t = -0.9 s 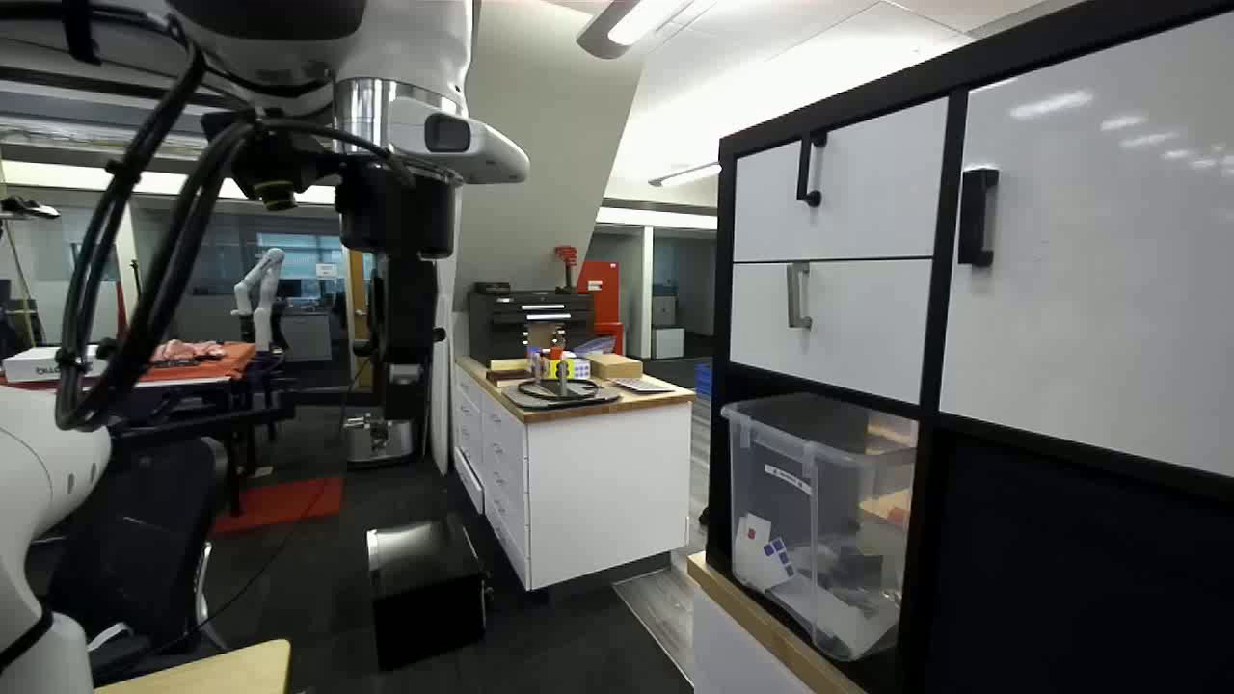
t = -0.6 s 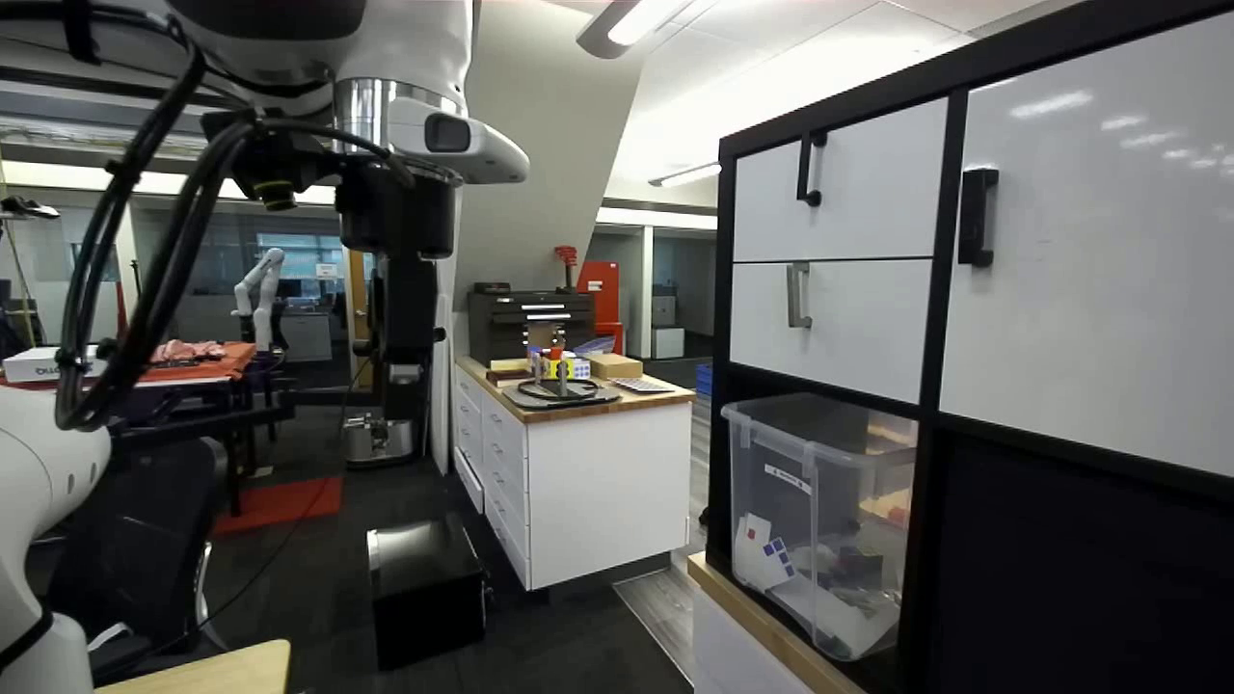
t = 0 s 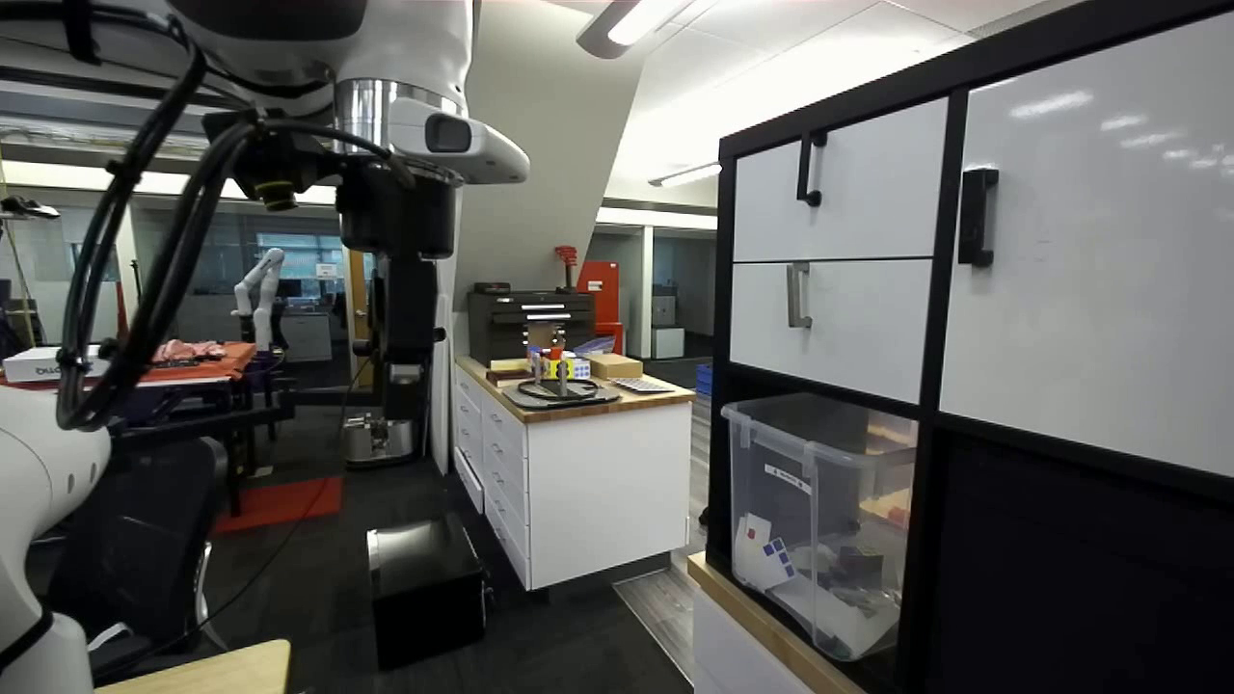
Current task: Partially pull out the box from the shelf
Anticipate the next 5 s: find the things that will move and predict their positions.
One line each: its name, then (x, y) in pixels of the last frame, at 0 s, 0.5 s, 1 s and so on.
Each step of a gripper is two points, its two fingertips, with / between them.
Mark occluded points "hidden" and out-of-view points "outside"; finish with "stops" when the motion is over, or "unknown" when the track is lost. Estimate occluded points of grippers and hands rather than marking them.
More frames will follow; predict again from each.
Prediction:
gripper: (405, 418)/(391, 398) (448, 431)/(421, 414) (539, 452)/(494, 435) (593, 444)/(545, 430) (630, 433)/(579, 422) (635, 433)/(585, 422) (635, 445)/(584, 433) (670, 446)/(610, 440) (708, 436)/(645, 439) (735, 423)/(673, 435) (759, 417)/(699, 437)

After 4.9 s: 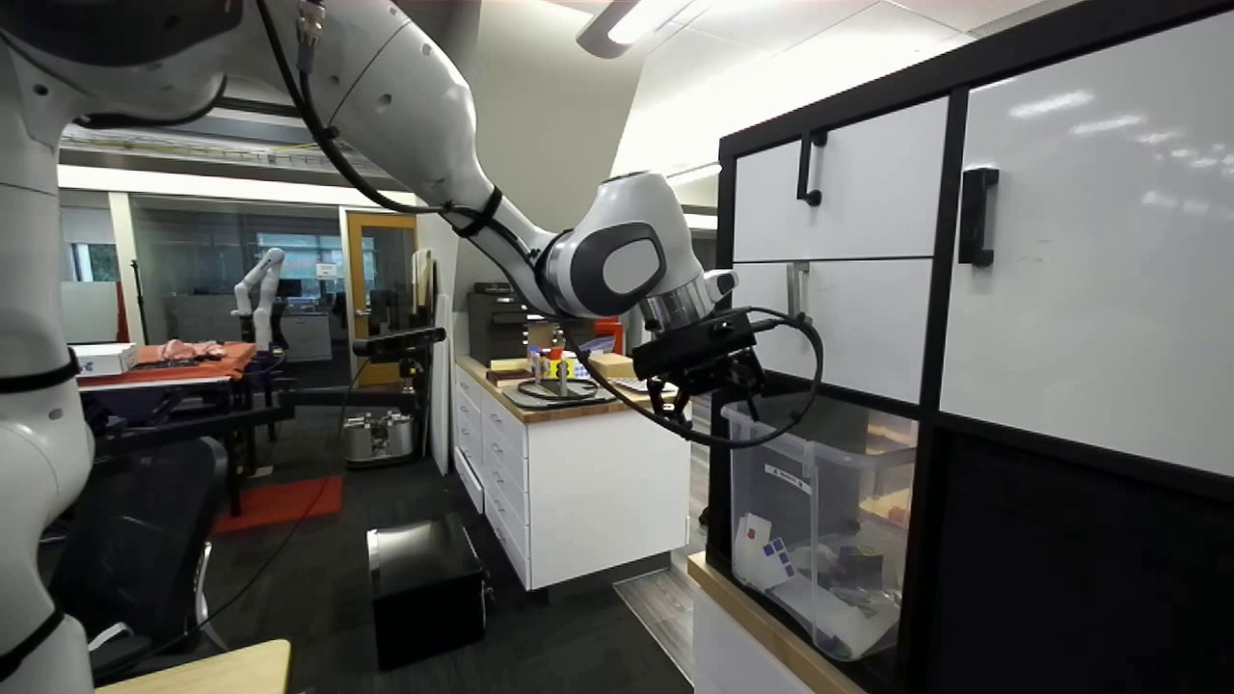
clear plastic storage box: (829, 522) (829, 522) (829, 522) (829, 522) (829, 522) (829, 522) (829, 522) (828, 523) (818, 530) (800, 542) (791, 545)
gripper: (753, 419)/(692, 437) (774, 414)/(716, 439) (780, 425)/(724, 450) (784, 431)/(729, 457) (787, 429)/(733, 456) (791, 415)/(739, 446) (794, 432)/(745, 460) (787, 440)/(763, 454) (773, 442)/(751, 454) (734, 452)/(710, 463) (696, 466)/(669, 477)

